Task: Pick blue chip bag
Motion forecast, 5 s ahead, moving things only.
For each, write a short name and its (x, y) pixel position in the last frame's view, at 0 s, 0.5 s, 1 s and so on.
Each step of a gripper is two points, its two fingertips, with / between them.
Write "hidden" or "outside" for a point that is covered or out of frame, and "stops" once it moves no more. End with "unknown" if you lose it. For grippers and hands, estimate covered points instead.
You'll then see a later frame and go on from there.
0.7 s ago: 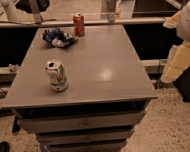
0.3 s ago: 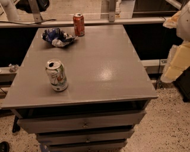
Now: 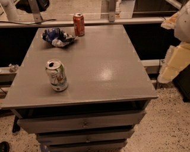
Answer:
robot gripper: (161, 81)/(161, 26) (134, 77)/(141, 29) (110, 68)/(121, 28) (93, 60)/(108, 25) (88, 58)/(103, 23) (73, 53)/(88, 20) (63, 51)/(77, 20) (56, 51)/(70, 23) (57, 48)/(67, 28) (59, 43)/(65, 31) (61, 43)/(66, 33)

